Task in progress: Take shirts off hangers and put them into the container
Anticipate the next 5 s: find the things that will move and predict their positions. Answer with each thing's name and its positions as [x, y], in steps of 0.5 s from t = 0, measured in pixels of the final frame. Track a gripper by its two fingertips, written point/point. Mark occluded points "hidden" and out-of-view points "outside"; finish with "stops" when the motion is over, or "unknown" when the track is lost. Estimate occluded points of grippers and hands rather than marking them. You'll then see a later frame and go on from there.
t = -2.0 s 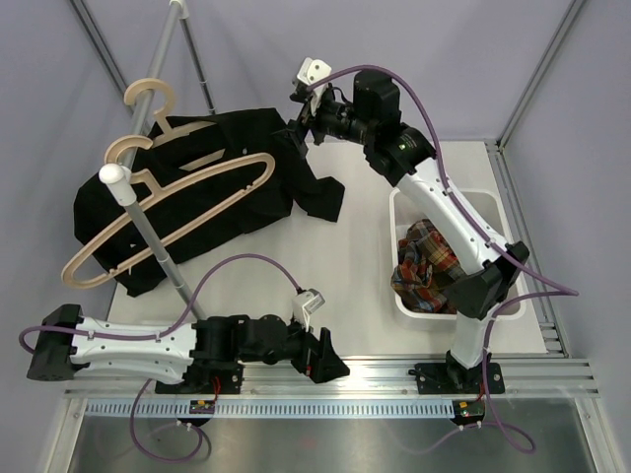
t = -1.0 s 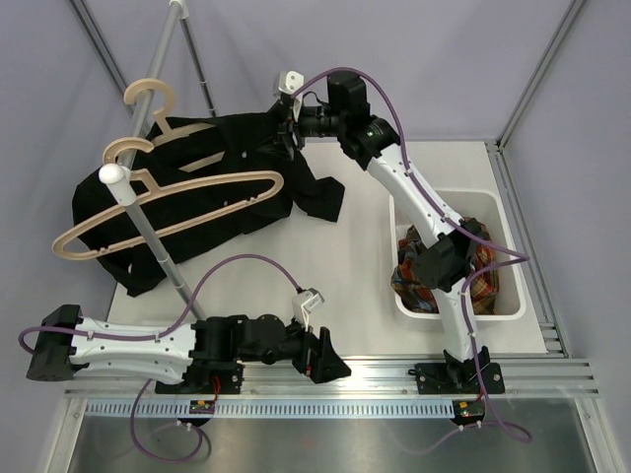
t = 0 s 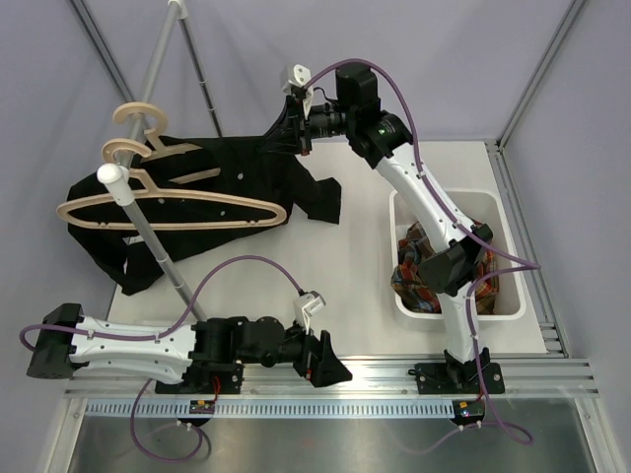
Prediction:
black shirt: [200, 201] [194, 190] [229, 189] [266, 193] [304, 200] [333, 218] [345, 231] [345, 238] [345, 244] stops
beige hanger: [175, 164] [166, 149] [205, 138] [257, 141] [318, 152] [339, 171] [346, 184] [343, 193] [340, 200] stops
robot's left gripper: [333, 357]/[352, 374] [333, 358]/[351, 376] [334, 350]/[354, 372] [358, 349]/[381, 382] [346, 293]/[384, 329] [327, 180]/[375, 199] [317, 155]/[364, 172] [323, 156]/[366, 173] [323, 159]/[365, 175] [320, 163]/[359, 179] [332, 181]/[369, 196]
robot's right gripper: [258, 147]/[258, 147] [256, 146]/[256, 146] [283, 137]/[283, 136] [334, 148]/[334, 147] [393, 179]/[394, 178] [426, 205]/[426, 204] [430, 226]/[431, 225] [430, 234]/[431, 233] [429, 235]/[430, 234] [422, 230]/[423, 230] [429, 237]/[430, 237]

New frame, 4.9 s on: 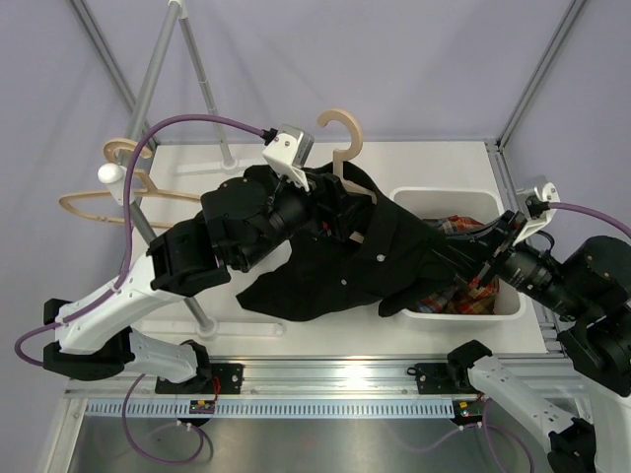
black shirt: [345, 247] [348, 250] [348, 251] [345, 257] [343, 260] [340, 261] [338, 262] [364, 275] [381, 281] [370, 272] [356, 268]
beige hanger: [342, 204] [346, 207] [346, 209] [341, 214] [339, 217] [335, 218] [326, 217] [332, 223] [341, 226] [342, 220] [342, 218]
beige hanger: [162, 203] [162, 203] [166, 204] [166, 204] [168, 204] [168, 204] [167, 204] [167, 204] [167, 206] [166, 211] [164, 216]
robot's left gripper: [332, 181]/[369, 196] [332, 179]/[370, 195] [331, 177]/[368, 193] [329, 173]/[367, 189] [344, 181]/[347, 182] [341, 186]/[346, 188] [328, 181]/[332, 183] [332, 184]/[337, 186] [342, 200]/[347, 203] [332, 192]/[336, 195] [349, 189]/[352, 192]
robot's right gripper: [428, 237]/[429, 237] [433, 241]/[434, 240] [433, 243]/[433, 243] [432, 249]/[433, 249] [433, 253]/[433, 252] [416, 278]/[439, 246] [426, 288]/[427, 287] [492, 309]/[492, 309] [515, 317]/[515, 317] [443, 298]/[443, 298] [387, 239]/[387, 239]

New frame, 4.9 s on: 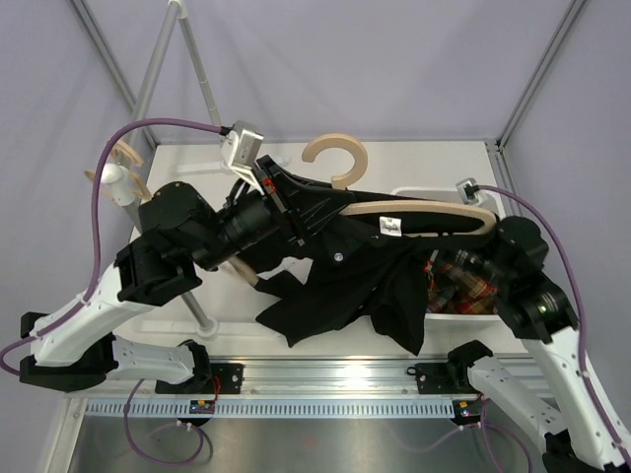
black shirt: [361, 264] [317, 293] [315, 298] [337, 297] [339, 301] [319, 307] [299, 314] [292, 321] [290, 328] [290, 337] [292, 336]
beige hanger: [343, 215] [333, 243] [330, 241] [336, 235] [339, 232] [337, 228] [336, 224] [336, 226] [339, 236] [343, 246] [340, 244]
beige hanger: [166, 215] [157, 218] [159, 209] [155, 208] [156, 204] [160, 207] [165, 209] [161, 205] [157, 205] [153, 209] [153, 210]
robot's left gripper: [349, 190]/[352, 193] [347, 197]/[348, 201] [326, 191]/[327, 193] [329, 182]/[331, 184] [335, 185]/[336, 186] [342, 183]/[344, 185] [343, 185]/[344, 186] [343, 186]/[344, 188] [342, 187]/[344, 189] [356, 195]/[358, 197] [343, 192]/[344, 194]
robot's right gripper: [390, 242]/[390, 242] [373, 232]/[373, 232] [420, 257]/[420, 257] [489, 282]/[489, 282] [425, 283]/[425, 283] [369, 263]/[369, 263] [335, 282]/[335, 282] [312, 305]/[312, 305] [326, 361]/[326, 361] [304, 388]/[304, 388] [355, 353]/[372, 338]

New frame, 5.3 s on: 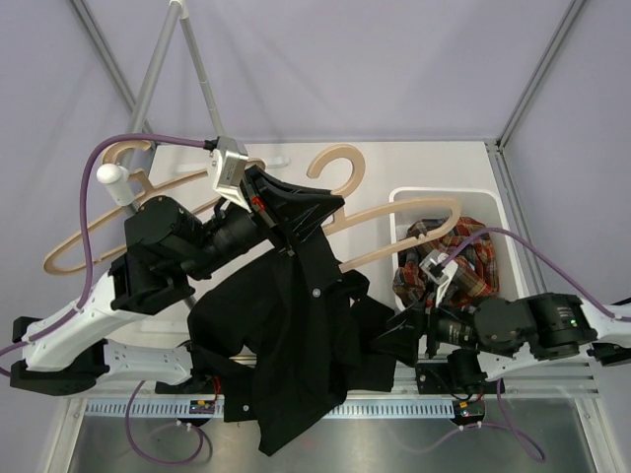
black shirt: [291, 337] [293, 343] [291, 347] [289, 348] [286, 347] [279, 327] [289, 333] [293, 338] stops
beige hanger: [333, 246] [336, 260] [333, 272] [337, 279] [333, 273] [330, 252] [360, 235] [420, 155] [374, 134] [329, 121] [342, 95]
beige hanger: [153, 206] [153, 206] [153, 205] [161, 205] [158, 202] [160, 203] [158, 202] [135, 208] [161, 205] [142, 211] [165, 195]
robot's left gripper: [340, 195]/[342, 197] [349, 209]/[350, 211] [342, 226]/[343, 228] [341, 234]/[342, 236] [339, 231]/[340, 234] [319, 204]/[332, 242] [261, 205]/[278, 240] [282, 240]/[302, 274] [291, 285]/[293, 323] [302, 296]/[303, 332] [309, 304]/[312, 336]
robot's right gripper: [370, 343]/[385, 323] [398, 270]/[411, 241] [480, 248]/[495, 214] [461, 265]/[476, 234] [461, 259]/[461, 258] [426, 283]/[427, 283] [486, 263]/[486, 263] [534, 207]/[534, 207] [461, 193]/[461, 193] [403, 160]/[403, 160] [384, 123]/[384, 123]

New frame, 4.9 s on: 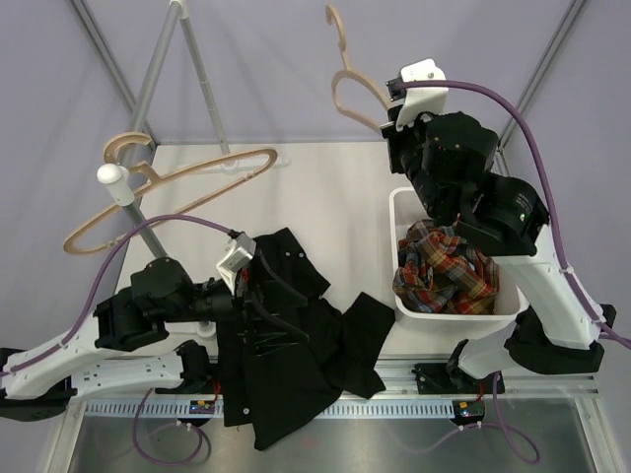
beige hanger: [367, 91] [252, 114] [229, 136] [246, 96] [224, 111] [217, 123] [165, 119] [188, 121] [198, 122] [192, 121] [188, 120]
beige hanger: [168, 192] [157, 203] [165, 192] [163, 195] [167, 202] stops
robot's left gripper: [308, 303]/[310, 337] [309, 324]/[322, 350] [309, 331]/[325, 357] [312, 331]/[328, 357] [313, 330]/[329, 357] [312, 330]/[328, 357] [304, 327]/[323, 351] [299, 323]/[320, 345] [323, 308]/[323, 350] [291, 263]/[304, 298] [286, 260]/[303, 294]
robot's right gripper: [395, 124]/[395, 124] [303, 128]/[303, 128] [291, 129]/[291, 129] [318, 106]/[318, 106] [296, 114]/[297, 114] [285, 122]/[285, 122] [329, 127]/[368, 105] [367, 269]/[396, 256] [330, 321]/[356, 303] [300, 343]/[326, 324] [288, 355]/[314, 335]

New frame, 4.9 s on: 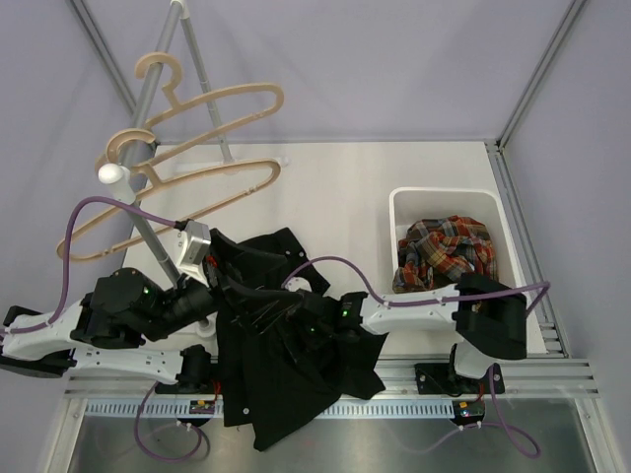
black shirt: [294, 340] [291, 332] [314, 286] [397, 198] [508, 142] [543, 129] [532, 164] [527, 190] [539, 172] [481, 164] [437, 139]
beige hanger: [187, 120] [191, 120] [183, 123] [169, 126] [173, 125] [174, 124] [175, 125] [179, 125] stops
robot's left gripper: [287, 260]/[303, 294] [275, 258]/[289, 293] [267, 261]/[272, 301] [294, 273]/[304, 312] [310, 285]/[322, 323] [310, 287]/[322, 324] [304, 290]/[314, 326] [308, 296]/[317, 332] [310, 298]/[319, 333] [315, 303]/[324, 338] [312, 305]/[320, 339]
robot's right gripper: [290, 353]/[316, 333] [297, 337]/[297, 337] [335, 260]/[335, 260] [424, 132]/[424, 132] outside [595, 50]/[595, 50] [580, 100]/[580, 100] [591, 125]/[591, 125] outside [502, 98]/[502, 98] [434, 72]/[434, 71]

